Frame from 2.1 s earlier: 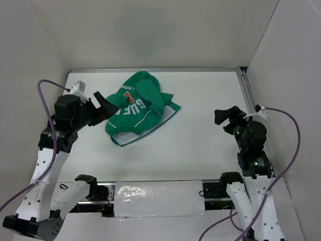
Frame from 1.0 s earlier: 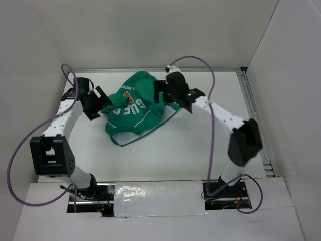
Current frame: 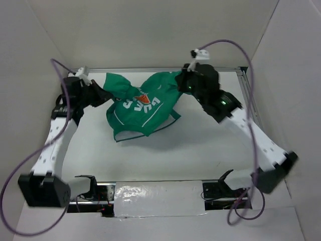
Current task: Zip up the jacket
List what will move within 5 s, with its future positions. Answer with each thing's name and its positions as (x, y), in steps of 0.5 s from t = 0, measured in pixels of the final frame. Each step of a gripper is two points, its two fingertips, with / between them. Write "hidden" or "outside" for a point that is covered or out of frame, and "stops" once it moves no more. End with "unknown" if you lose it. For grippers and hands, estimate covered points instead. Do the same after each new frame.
green zip-up jacket: (144, 104) (160, 120) (165, 141) (163, 139) (163, 139) (163, 140) (164, 145) (170, 142) (179, 125) (179, 123) (180, 122)
robot's left gripper: (111, 94)/(111, 94) (89, 94)/(89, 94) (119, 113)/(131, 106) (124, 149)/(139, 141) (123, 165)/(139, 158) (132, 151)/(137, 148) (142, 138)/(142, 138) (145, 121)/(145, 121) (153, 86)/(165, 77) (140, 110)/(154, 104) (150, 145)/(164, 143)
robot's right gripper: (176, 77)/(176, 77) (239, 70)/(239, 70) (192, 102)/(202, 106) (180, 124)/(196, 128) (172, 143)/(186, 146) (173, 142)/(178, 143) (175, 134)/(175, 134) (192, 118)/(192, 118) (183, 81)/(192, 89) (175, 114)/(188, 120) (180, 144)/(194, 150)

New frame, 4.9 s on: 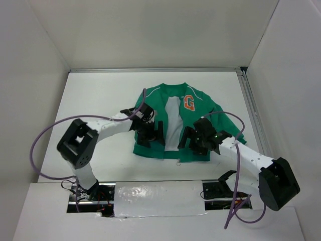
green zip-up jacket: (181, 123) (179, 118) (179, 117) (179, 117) (179, 116) (180, 117) stops
robot's left gripper: (150, 146)/(164, 144) (150, 132)/(163, 128) (145, 138)/(159, 136) (140, 140)/(154, 138) (140, 140)/(154, 138) (139, 141)/(153, 138) (137, 142)/(151, 138) (137, 143)/(151, 140) (145, 137)/(161, 138) (146, 140)/(160, 145) (149, 141)/(154, 142)
robot's right gripper: (179, 147)/(193, 152) (181, 127)/(195, 133) (172, 142)/(186, 147) (177, 147)/(184, 151) (173, 146)/(185, 151) (176, 149)/(184, 152) (183, 152)/(187, 154) (184, 152)/(184, 152) (187, 148)/(187, 148) stops

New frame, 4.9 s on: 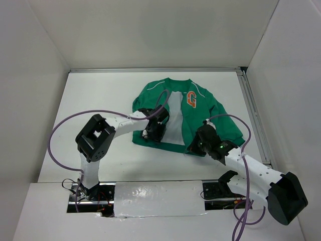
robot's left gripper: (147, 140)/(156, 143) (151, 141)/(155, 142) (150, 139)/(153, 140) (146, 136)/(146, 136) (157, 149)/(157, 149) (157, 159)/(159, 160) (157, 161)/(161, 162) (163, 155)/(163, 155) (170, 120)/(170, 120) stops
robot's right gripper: (188, 149)/(188, 149) (191, 149)/(191, 149) (191, 147)/(191, 147) (190, 145)/(190, 145) (183, 142)/(183, 142) (183, 149)/(183, 149) (183, 149)/(183, 149) (181, 144)/(181, 144) (181, 126)/(181, 126) (181, 123)/(181, 123) (181, 122)/(181, 122)

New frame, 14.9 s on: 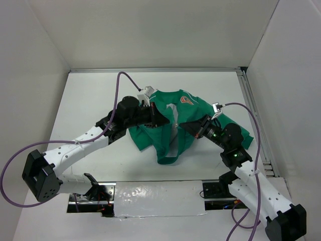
robot's left gripper: (169, 120)/(169, 120) (169, 120)/(169, 120) (169, 121)/(169, 121) (169, 121)/(169, 121) (169, 121)/(169, 121) (169, 121)/(169, 121) (168, 122)/(168, 122) (169, 123)/(169, 123) (169, 124)/(169, 124) (170, 127)/(170, 127) (169, 128)/(169, 128)

